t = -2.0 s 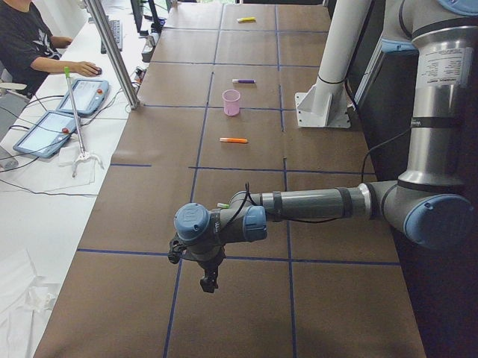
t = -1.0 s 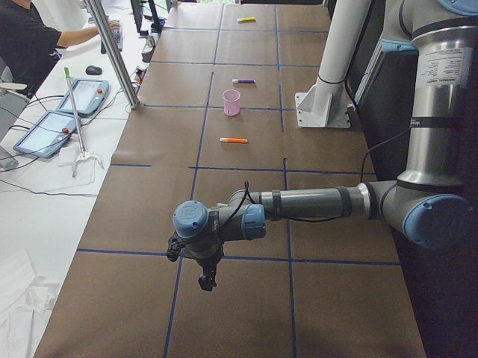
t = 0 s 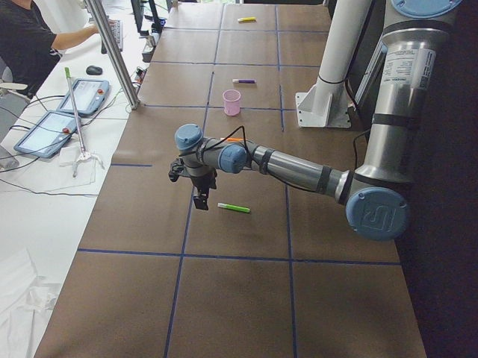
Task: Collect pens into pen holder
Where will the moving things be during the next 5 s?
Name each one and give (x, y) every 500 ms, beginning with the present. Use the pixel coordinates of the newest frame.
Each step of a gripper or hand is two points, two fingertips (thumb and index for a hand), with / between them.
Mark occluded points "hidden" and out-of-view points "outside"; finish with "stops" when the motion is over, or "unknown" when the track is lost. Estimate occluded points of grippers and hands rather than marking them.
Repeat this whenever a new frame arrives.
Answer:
hand on the left: (105, 25)/(113, 25) (99, 45)/(107, 47) (93, 65)/(101, 68) (92, 62)/(99, 62) (91, 57)/(98, 54) (99, 44)/(106, 44) (100, 46)/(108, 48) (94, 63)/(102, 66) (95, 56)/(103, 59) (97, 44)/(105, 46) (99, 34)/(107, 34)
robot's left gripper: (206, 211)/(214, 191) (213, 199)/(222, 181) (215, 203)/(224, 186) (216, 203)/(225, 186) (218, 212)/(227, 194) (216, 216)/(225, 199) (217, 214)/(225, 197) (220, 216)/(227, 199) (222, 214)/(228, 200) stops
robot's right gripper: (246, 5)/outside (248, 8)/(247, 2) (250, 16)/(249, 10) (251, 18)/(250, 12) stops

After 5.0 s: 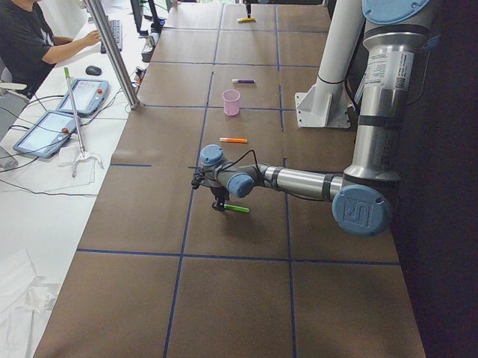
green pen: (234, 207) (234, 206) (234, 205) (232, 196) (226, 163) (220, 130) hidden hidden hidden hidden hidden
hand on the left: (99, 34)/(107, 34) (100, 34)/(107, 35) (100, 35)/(108, 36) (100, 39)/(107, 39) (96, 50)/(102, 49) (93, 61)/(98, 59) (70, 46)/(72, 44) (31, 8)/(27, 7) (42, 19)/(40, 17) (64, 40)/(67, 38) (86, 61)/(93, 59)
robot's left gripper: (223, 211)/(227, 200) (224, 209)/(227, 203) (225, 208)/(226, 204) (224, 202)/(226, 199) (222, 177)/(224, 174) (208, 129)/(211, 126) (208, 102)/(210, 100) (213, 91)/(215, 88) (219, 78)/(221, 75) (222, 79)/(225, 77) (215, 79)/(217, 77)

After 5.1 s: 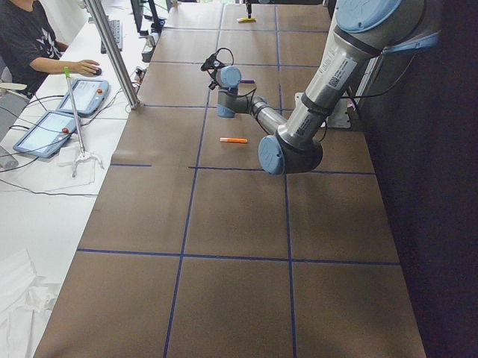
robot's left gripper: (215, 80)/(217, 78) (217, 85)/(220, 81) (212, 89)/(223, 75) (200, 89)/(210, 74) (200, 98)/(207, 82) (204, 105)/(209, 88) stops

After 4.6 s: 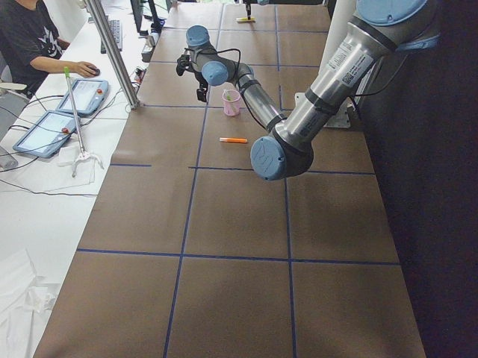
yellow pen: (246, 19) (236, 16) (226, 22) (217, 34) (208, 45) (212, 56) (218, 67) hidden hidden hidden hidden
hand on the left: (91, 67)/(99, 70) (92, 67)/(100, 70) (92, 67)/(100, 70) (91, 67)/(100, 70) (91, 67)/(99, 70) (72, 43)/(75, 44) (51, 16)/(49, 14) outside outside outside outside
robot's left gripper: (205, 102)/(210, 86) (205, 106)/(211, 90) (205, 118)/(213, 103) (211, 135)/(220, 122) (215, 140)/(222, 127) (218, 140)/(223, 127) (220, 140)/(225, 127) (223, 140)/(228, 127) (224, 141)/(229, 128) stops
robot's right gripper: (250, 21)/(250, 20) (240, 19)/(240, 18) (229, 16)/(229, 15) (220, 27)/(220, 26) (212, 49)/(212, 48) (214, 63)/(214, 63) (221, 73)/(220, 72) (226, 80)/(225, 79) (223, 86)/(222, 85) (223, 89)/(223, 87) (227, 93)/(227, 92)

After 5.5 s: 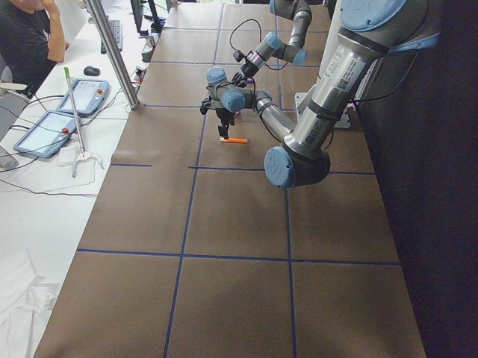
robot's left gripper: (227, 139)/(233, 126) (228, 140)/(233, 128) (232, 142)/(237, 130) (234, 145)/(239, 133) (229, 144)/(235, 132) (229, 145)/(234, 133) (230, 144)/(233, 138) (230, 144)/(232, 138) (229, 143)/(232, 138) (230, 142)/(231, 140) (227, 141)/(228, 138)
robot's right gripper: (229, 95)/(228, 92) (224, 89)/(221, 82) (210, 78)/(209, 72) (208, 72)/(207, 65) (210, 69)/(209, 62) stops

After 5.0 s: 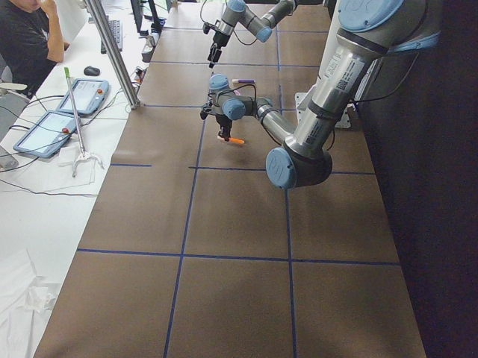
orange pen: (231, 139) (223, 127) (217, 115) (214, 104) (213, 93) (213, 84) (212, 80) (211, 77) hidden hidden hidden
hand on the left: (41, 2)/(37, 0) (65, 23)/(67, 23) (84, 44)/(90, 45) (91, 65)/(98, 64) (92, 66)/(100, 67) stops
robot's left gripper: (227, 141)/(228, 139) (219, 132)/(220, 129) (211, 116)/(212, 113) (209, 106)/(210, 103) (208, 95)/(209, 93) (207, 85)/(208, 82) (207, 84)/(208, 81) (206, 80)/(207, 77) (201, 80)/(202, 77) (202, 86)/(204, 82) (221, 87)/(222, 84)
robot's right gripper: (211, 68)/(209, 62) (217, 71)/(216, 64) (224, 75)/(224, 67) (228, 75)/(228, 66) (232, 77)/(231, 67) (234, 83)/(234, 74) (238, 84)/(239, 75) stops

